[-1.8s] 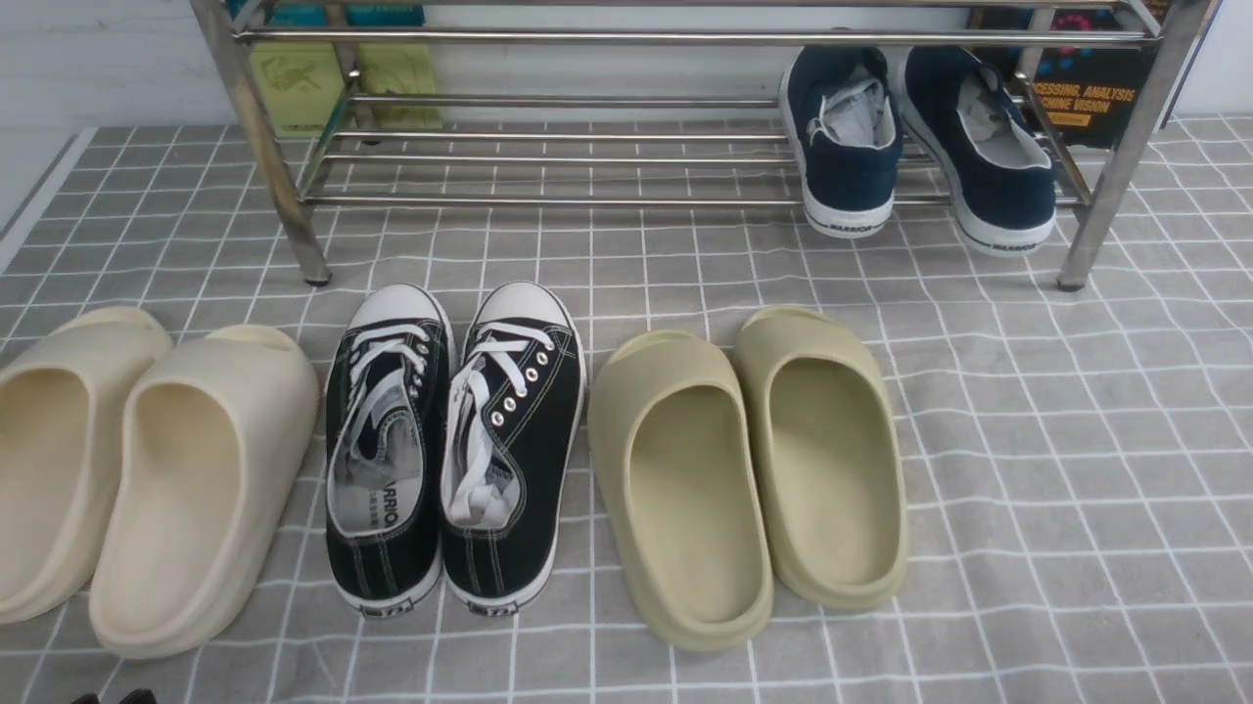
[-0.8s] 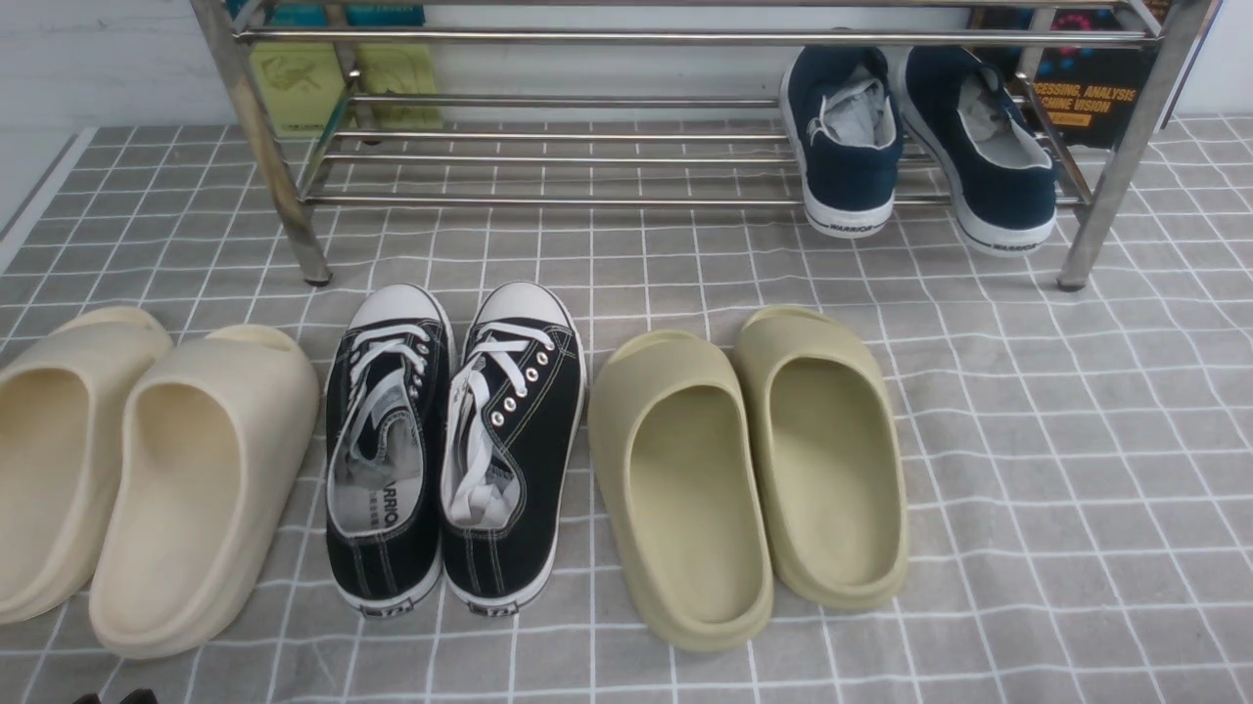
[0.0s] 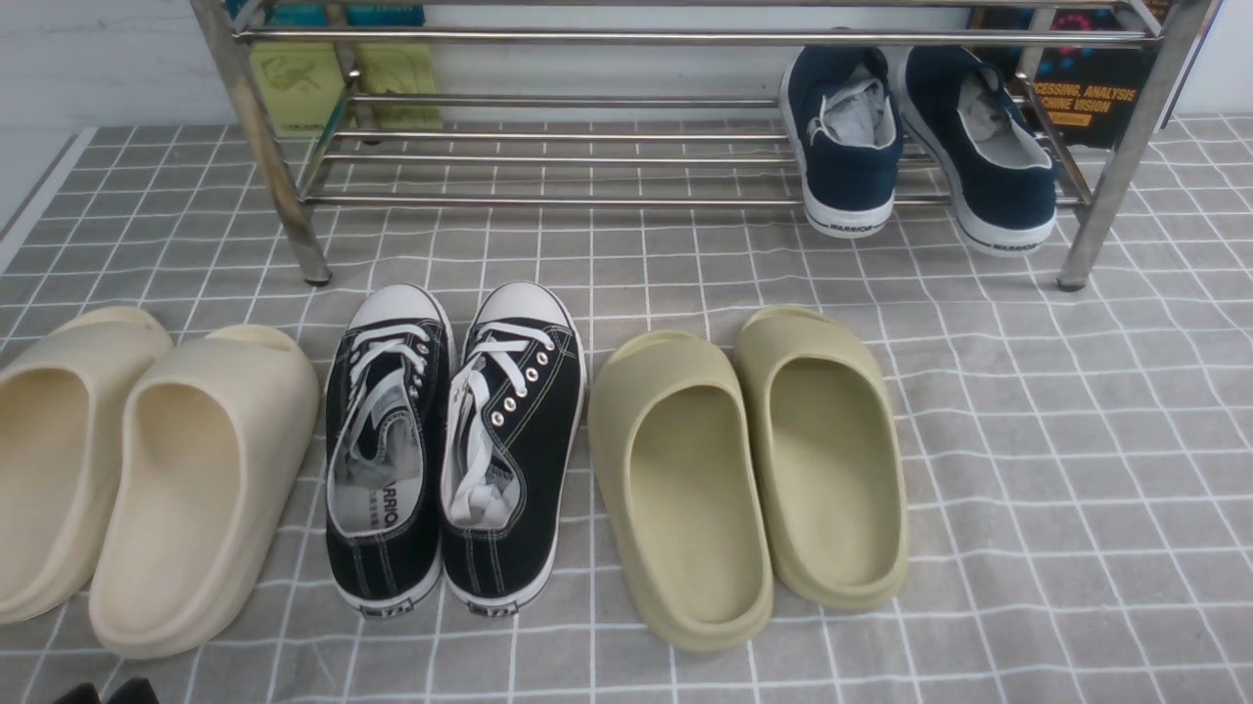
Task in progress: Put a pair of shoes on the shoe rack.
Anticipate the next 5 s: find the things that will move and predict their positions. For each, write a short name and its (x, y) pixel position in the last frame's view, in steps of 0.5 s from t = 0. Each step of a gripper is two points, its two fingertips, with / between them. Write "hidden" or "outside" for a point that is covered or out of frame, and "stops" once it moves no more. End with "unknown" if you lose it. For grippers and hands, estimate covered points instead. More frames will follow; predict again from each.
black canvas sneaker with white laces: (388, 450) (388, 450) (388, 450) (388, 450) (390, 447) (387, 432) (370, 453) (366, 460) (385, 331) (421, 194) (455, 138)
robot's left gripper: outside outside outside (215, 423)/(219, 421) (324, 474)/(359, 464) (370, 452)/(372, 452) (341, 471)/(365, 466) (348, 484)/(358, 483) (338, 284)/(340, 284) (425, 159)/(427, 159) (431, 110)/(463, 102)

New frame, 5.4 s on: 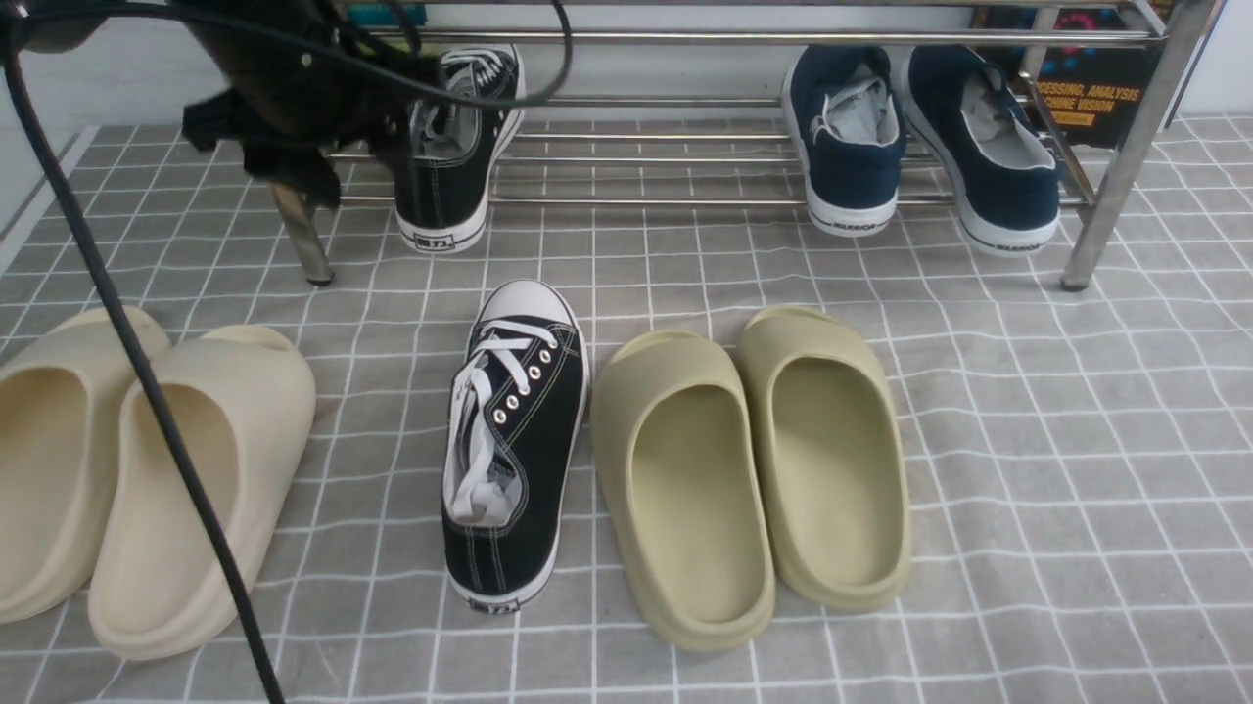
black canvas sneaker with white laces: (513, 448) (496, 431) (468, 403) (473, 414) (455, 420) (448, 420) (451, 415) (479, 360) (571, 202) (584, 159) (578, 145)
robot's left gripper: (380, 209)/(448, 192) (486, 421)/(516, 418) (475, 345)/(483, 344) (473, 358)/(537, 350) (435, 375)/(502, 371) (405, 368)/(473, 359) (422, 416)/(475, 405) (503, 304)/(515, 302) (597, 160)/(607, 158) (583, 108)/(592, 106) (562, 93)/(619, 80)

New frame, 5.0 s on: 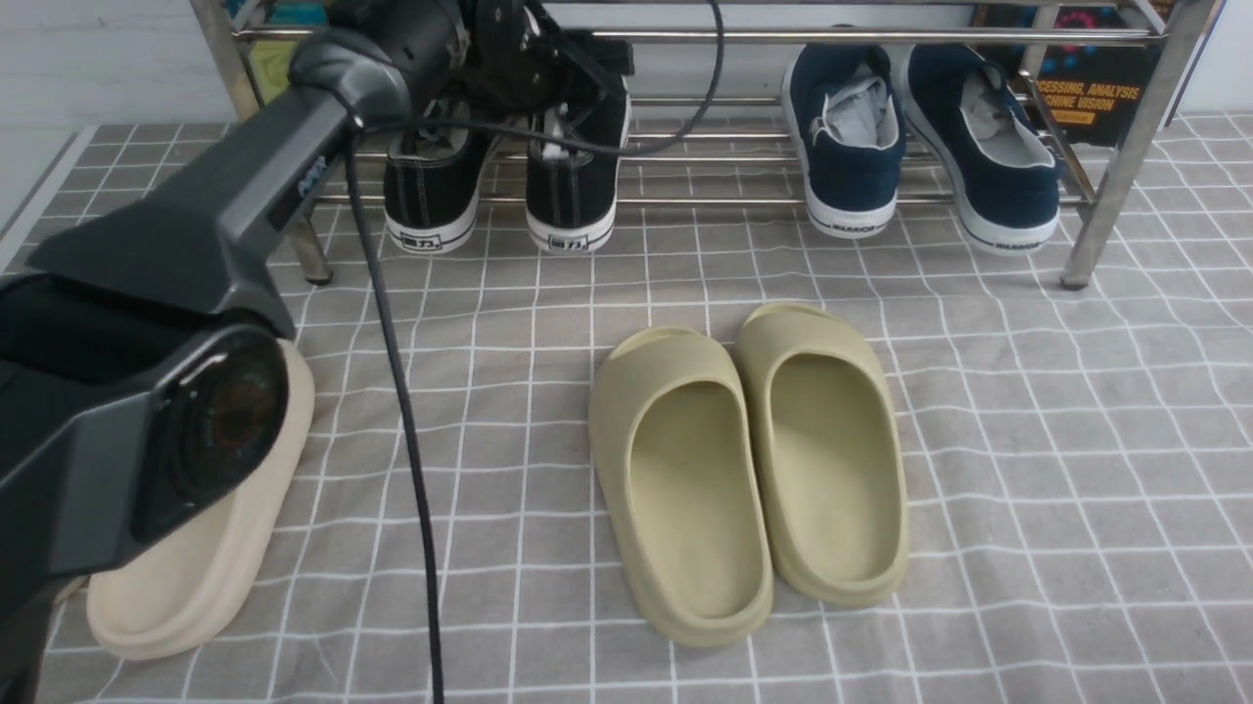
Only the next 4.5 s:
robot's left gripper: (562, 93)/(619, 80) outside (99, 43)/(99, 43) (265, 524)/(265, 524) (122, 550)/(122, 550) outside outside stops

